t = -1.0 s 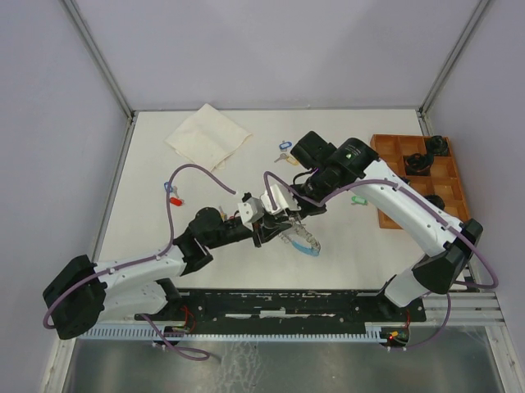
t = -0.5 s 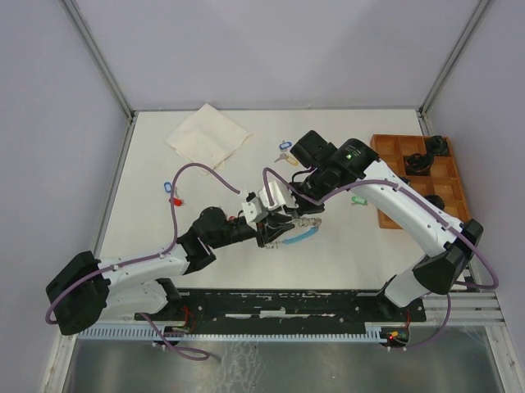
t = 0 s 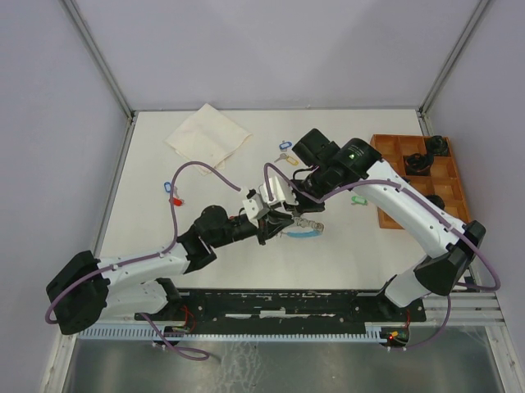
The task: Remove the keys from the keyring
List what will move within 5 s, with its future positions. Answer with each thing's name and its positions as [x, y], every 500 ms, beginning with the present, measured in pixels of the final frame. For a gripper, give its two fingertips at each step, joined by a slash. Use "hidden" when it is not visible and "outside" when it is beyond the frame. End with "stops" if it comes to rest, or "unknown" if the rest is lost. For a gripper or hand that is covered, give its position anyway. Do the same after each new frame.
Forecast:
large metal keyring with blue handle: [301, 227] [302, 227] [299, 224] [288, 221] [275, 209] [247, 180] [230, 160] [228, 166] [228, 177] stops
key with black tag: hidden hidden hidden hidden [327, 187] [337, 185] [340, 191] stops
robot's left gripper: [292, 217]/[293, 220] [293, 217]/[293, 217] [291, 219]/[291, 219] [286, 218]/[286, 218] [266, 199]/[266, 199] [239, 167]/[239, 167] [228, 158]/[228, 158] [225, 165]/[236, 161] [204, 145]/[223, 143] [191, 141]/[212, 144] [190, 150]/[211, 154]
robot's right gripper: [294, 215]/[294, 215] [293, 213]/[293, 213] [295, 205]/[295, 205] [298, 200]/[298, 200] [328, 181]/[328, 181] [339, 185]/[339, 185] [341, 180]/[350, 175] [337, 163]/[348, 152] [343, 149]/[364, 132] [352, 126]/[378, 116] [357, 125]/[383, 117]

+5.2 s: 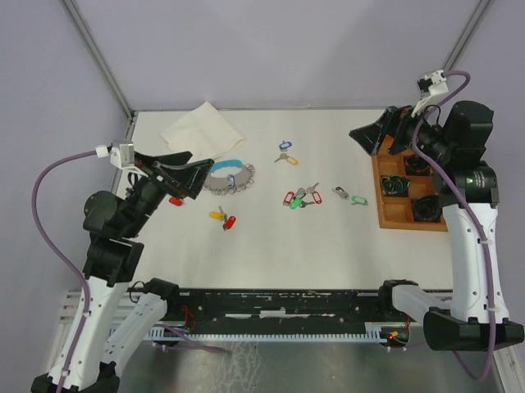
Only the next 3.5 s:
robot's left gripper: [192, 152]/[212, 158] [203, 163]/[222, 169] [203, 169]/[222, 175] stops
robot's right gripper: [354, 130]/[378, 124] [349, 138]/[368, 133] [352, 139]/[369, 134] [353, 141]/[370, 135] [352, 142]/[369, 137] [352, 142]/[369, 137] [352, 142]/[369, 137] [359, 134]/[379, 135]

